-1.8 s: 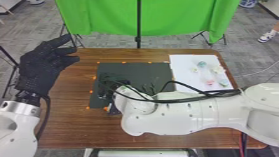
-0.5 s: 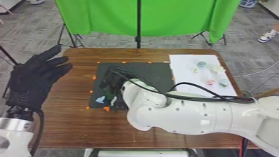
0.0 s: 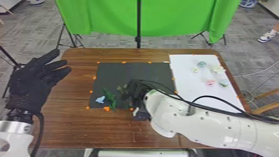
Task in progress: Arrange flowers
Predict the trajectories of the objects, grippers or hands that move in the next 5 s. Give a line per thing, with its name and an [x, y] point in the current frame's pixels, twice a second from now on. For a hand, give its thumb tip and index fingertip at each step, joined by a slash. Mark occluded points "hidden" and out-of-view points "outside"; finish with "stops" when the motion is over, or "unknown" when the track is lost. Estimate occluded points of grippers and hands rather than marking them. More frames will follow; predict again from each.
pink flower: [211, 82] [211, 82] [211, 82] hidden [211, 82] hidden hidden [161, 66] [135, 72] hidden hidden
left black-gloved robot hand: [71, 69]/[66, 62] [71, 68]/[68, 62] [71, 72]/[68, 64] [72, 73]/[68, 66] [74, 72]/[70, 65] [74, 72]/[71, 65] [74, 71]/[71, 65] [73, 70]/[69, 63] [75, 61]/[72, 53] [80, 51]/[76, 43] [85, 45]/[81, 37]
right black-gloved robot hand: [129, 100]/[123, 97] [129, 106]/[122, 104] [151, 91]/[142, 86] [202, 83]/[193, 75] [216, 86]/[209, 79] [213, 86]/[208, 82] [205, 84]/[201, 81] [179, 74]/[175, 71] [139, 75]/[134, 72] [116, 82]/[111, 78] [108, 87]/[102, 83]

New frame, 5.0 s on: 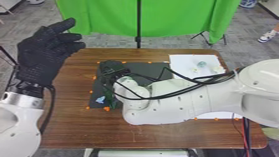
left black-gloved robot hand: [85, 45]/[81, 37] [92, 41]/[88, 33] [88, 43]/[85, 35] [84, 45]/[81, 37] [73, 56]/[69, 47] [61, 68]/[56, 61] [56, 73]/[51, 66] [59, 73]/[54, 66] [63, 73]/[58, 66] [65, 72]/[60, 64] [67, 71]/[62, 64]
right black-gloved robot hand: [108, 87]/[102, 83] [112, 89]/[107, 86] [112, 89]/[107, 85] [113, 88]/[106, 84] [116, 81]/[107, 77] [149, 66]/[136, 61] [193, 67]/[181, 58] [216, 77]/[207, 70] [224, 83]/[217, 79] [225, 86]/[219, 84] [221, 85]/[216, 82]

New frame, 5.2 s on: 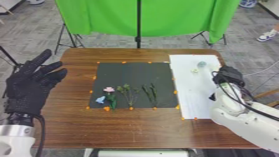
left black-gloved robot hand: [67, 71]/[62, 64] [70, 67]/[65, 60] [73, 64]/[68, 56] [76, 58]/[71, 51] [77, 57]/[72, 49] [76, 59]/[72, 51] [76, 60]/[72, 52] [75, 63]/[72, 54] [74, 65]/[70, 57] [73, 68]/[69, 60] [75, 68]/[71, 61]
right black-gloved robot hand: [220, 83]/[214, 80] [183, 75]/[178, 72] [146, 68]/[142, 64] [130, 79]/[125, 76] [124, 85]/[119, 81] [125, 85]/[119, 82] [126, 86]/[118, 82] [143, 83]/[135, 80] [170, 79]/[163, 76] [197, 75]/[191, 72] [199, 77]/[194, 77]

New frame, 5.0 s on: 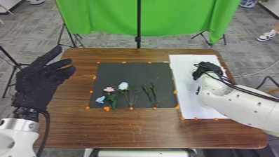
small white flower: [195, 70] hidden hidden hidden hidden hidden hidden hidden hidden [132, 89] [132, 90]
left black-gloved robot hand: [75, 68]/[71, 61] [75, 68]/[71, 61] [74, 68]/[70, 61] [73, 68]/[69, 61] [74, 65]/[70, 58] [76, 60]/[72, 52] [79, 60]/[75, 53] [79, 60]/[75, 53] [79, 61]/[75, 54] [78, 64]/[74, 56] [72, 70]/[68, 62]
right black-gloved robot hand: [199, 77]/[194, 77] [195, 78]/[191, 78] [192, 76]/[187, 75] [193, 75]/[188, 72] [171, 76]/[166, 74] [142, 82]/[137, 78] [136, 87]/[131, 84] [133, 89]/[128, 86] [136, 89]/[131, 86] [141, 87]/[133, 84] [157, 80]/[147, 76]

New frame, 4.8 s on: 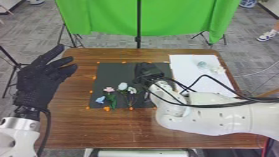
large white flower: [218, 70] hidden hidden [217, 70] [217, 70] [217, 70] [210, 68] [202, 66] [185, 64] [140, 64] [142, 76]
left black-gloved robot hand: [77, 66]/[73, 58] [66, 75]/[61, 67] [58, 82]/[53, 75] [60, 81]/[55, 74] [61, 81]/[56, 74] [62, 81]/[58, 74] [63, 80]/[58, 73] [64, 78]/[59, 72] [65, 77]/[60, 70] [65, 73]/[61, 66] [65, 73]/[61, 66]
right black-gloved robot hand: [143, 85]/[134, 81] [178, 73]/[168, 69] [209, 65]/[199, 60] [222, 68]/[214, 65] [220, 72]/[214, 71] [219, 76]/[213, 77] [211, 73]/[206, 73] [203, 70]/[198, 68] [186, 67]/[181, 64] [143, 67]/[137, 64] [145, 78]/[140, 75]

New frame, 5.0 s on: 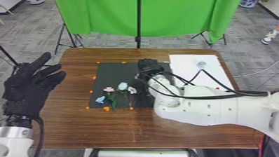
large white flower: [142, 76] [144, 81] stops
grey-teal flower: [201, 65] [201, 65] [201, 65] [201, 65] hidden [201, 65] hidden hidden [190, 60] [173, 70] [160, 78]
left black-gloved robot hand: [65, 73]/[61, 66] [66, 72]/[62, 65] [68, 75]/[64, 68] [67, 77]/[63, 70] [66, 78]/[62, 71] [68, 79]/[63, 72] [68, 79]/[64, 72] [69, 78]/[65, 71] stops
right black-gloved robot hand: [145, 78]/[140, 75] [146, 83]/[141, 80] [148, 84]/[141, 81] [152, 77]/[143, 75] [174, 64]/[164, 61] [206, 64]/[198, 61] [203, 69]/[197, 69] [207, 73]/[201, 72] [199, 67]/[195, 65] [177, 72]/[172, 69] [164, 81]/[159, 77]

